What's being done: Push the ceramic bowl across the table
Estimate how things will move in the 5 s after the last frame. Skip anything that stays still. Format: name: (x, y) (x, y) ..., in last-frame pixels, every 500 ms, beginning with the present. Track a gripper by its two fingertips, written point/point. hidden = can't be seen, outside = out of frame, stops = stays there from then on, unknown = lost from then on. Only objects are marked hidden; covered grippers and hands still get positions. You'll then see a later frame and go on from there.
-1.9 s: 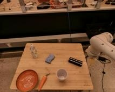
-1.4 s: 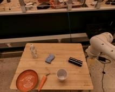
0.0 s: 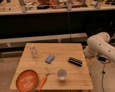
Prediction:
robot's right gripper: (87, 67)/(83, 53) (81, 66)/(77, 53) (74, 65)/(69, 53) (68, 66)/(62, 53) (63, 67)/(56, 55) (58, 68)/(51, 57) (52, 69)/(45, 59) (49, 67)/(45, 61) (45, 66)/(45, 65) (45, 68)/(42, 65) (42, 68)/(41, 67)

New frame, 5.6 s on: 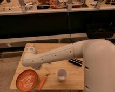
robot's right gripper: (39, 70)/(38, 70) (38, 71)/(37, 70) (39, 71)/(38, 70) (38, 71)/(37, 70) (38, 71)/(37, 70) (38, 71)/(37, 70) (38, 71)/(38, 70) (39, 70)/(38, 69) (38, 69)/(37, 68) (37, 69)/(36, 68) (36, 68)/(36, 68)

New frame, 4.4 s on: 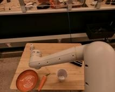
robot's right gripper: (37, 69)/(36, 68) (37, 68)/(36, 68) (36, 68)/(35, 68) (35, 68)/(34, 68) (34, 69)/(33, 68) (33, 69)/(32, 69) (33, 69)/(32, 69) (32, 70)/(31, 69) (32, 70)/(31, 69) stops

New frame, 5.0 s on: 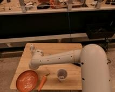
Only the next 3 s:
orange ceramic bowl: (27, 81) (28, 82) (28, 83) (28, 84) (29, 84) (29, 84) (29, 85)
robot's right gripper: (32, 71)/(31, 70) (31, 71)/(30, 70) (31, 72)/(30, 71) (30, 72)/(29, 72) (30, 73)/(29, 72) (30, 73)/(29, 73) (30, 74)/(29, 73)

